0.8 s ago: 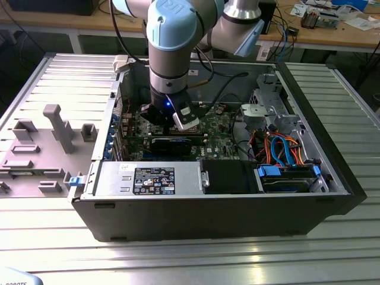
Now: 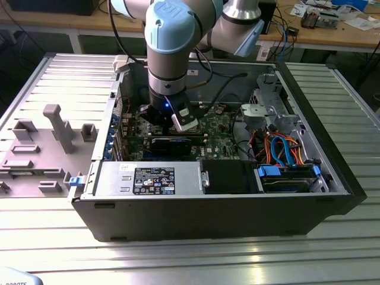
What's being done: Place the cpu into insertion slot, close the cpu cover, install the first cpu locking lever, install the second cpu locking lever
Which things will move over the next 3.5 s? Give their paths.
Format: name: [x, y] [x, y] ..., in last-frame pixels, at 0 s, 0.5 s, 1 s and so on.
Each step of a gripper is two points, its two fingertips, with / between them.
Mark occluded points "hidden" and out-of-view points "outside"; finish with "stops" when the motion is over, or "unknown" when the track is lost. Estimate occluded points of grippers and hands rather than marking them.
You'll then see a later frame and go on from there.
gripper: [166, 131]/[166, 131] [166, 131]/[165, 131] [166, 131]/[165, 131] [165, 131]/[165, 131] [165, 131]/[165, 131] [165, 129]/[165, 129] [164, 126]/[164, 126] [164, 121]/[164, 121]

